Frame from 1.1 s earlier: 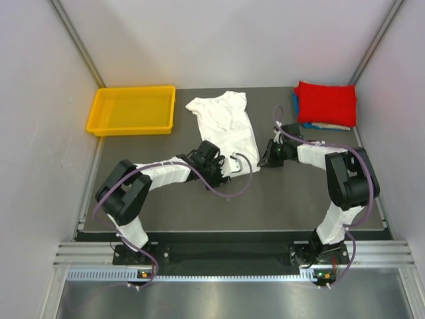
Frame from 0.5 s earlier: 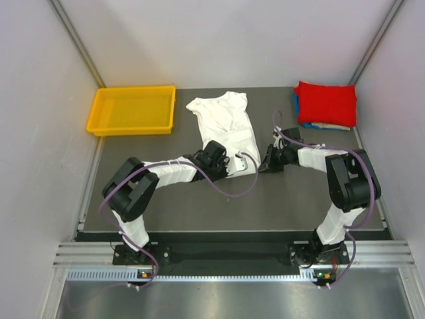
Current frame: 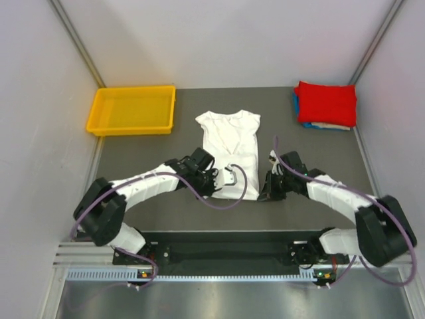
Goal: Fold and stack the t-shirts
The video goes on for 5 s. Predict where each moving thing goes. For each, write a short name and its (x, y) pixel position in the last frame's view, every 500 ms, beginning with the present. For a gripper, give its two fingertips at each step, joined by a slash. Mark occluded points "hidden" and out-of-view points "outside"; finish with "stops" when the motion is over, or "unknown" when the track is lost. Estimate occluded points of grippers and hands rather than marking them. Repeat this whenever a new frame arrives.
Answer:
white t-shirt: (230, 154) (227, 155) (228, 152) (226, 152) (226, 152) (228, 148) (229, 144) (230, 142) (238, 134) (285, 103) (305, 97)
robot's left gripper: (211, 195)/(211, 195) (203, 165)/(203, 165) (209, 148)/(209, 148) (208, 150)/(208, 150) (207, 150)/(207, 150) (215, 118)/(215, 118) (210, 116)/(217, 126) (193, 118)/(205, 128) (179, 128)/(192, 137) (177, 131)/(189, 140) (177, 132)/(189, 140)
robot's right gripper: (259, 199)/(259, 199) (261, 169)/(261, 169) (251, 156)/(263, 155) (240, 146)/(249, 145) (241, 149)/(241, 149) (255, 122)/(255, 122) (252, 121)/(262, 124) (248, 136)/(260, 142) (254, 123)/(254, 123) (298, 90)/(298, 90) (318, 81)/(318, 81)

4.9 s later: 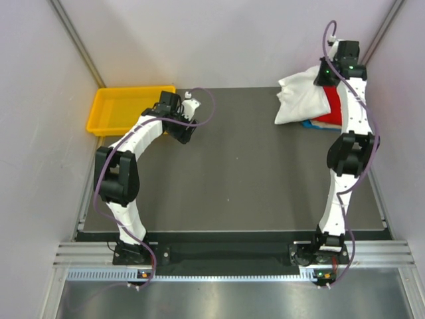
white t-shirt: (303, 98) (321, 90) (323, 96) (326, 95) (329, 96) (329, 96) (321, 99) stops
robot's left gripper: (177, 132)/(189, 140) (176, 133)/(189, 141) (177, 139)/(189, 147) (177, 142)/(189, 150) (177, 145)/(189, 153) (177, 144)/(188, 153) (177, 144)/(188, 153) (177, 144)/(188, 154) (174, 151)/(186, 160) (142, 171)/(157, 177) (138, 177)/(154, 182)
robot's right gripper: (317, 83)/(317, 83) (339, 77)/(339, 77) (348, 92)/(348, 92) (347, 87)/(368, 89) (302, 69)/(319, 67) (312, 90)/(312, 90) (300, 89)/(300, 89) (279, 103)/(291, 97) (273, 114)/(293, 108) (283, 153)/(304, 156) (280, 158)/(300, 161)

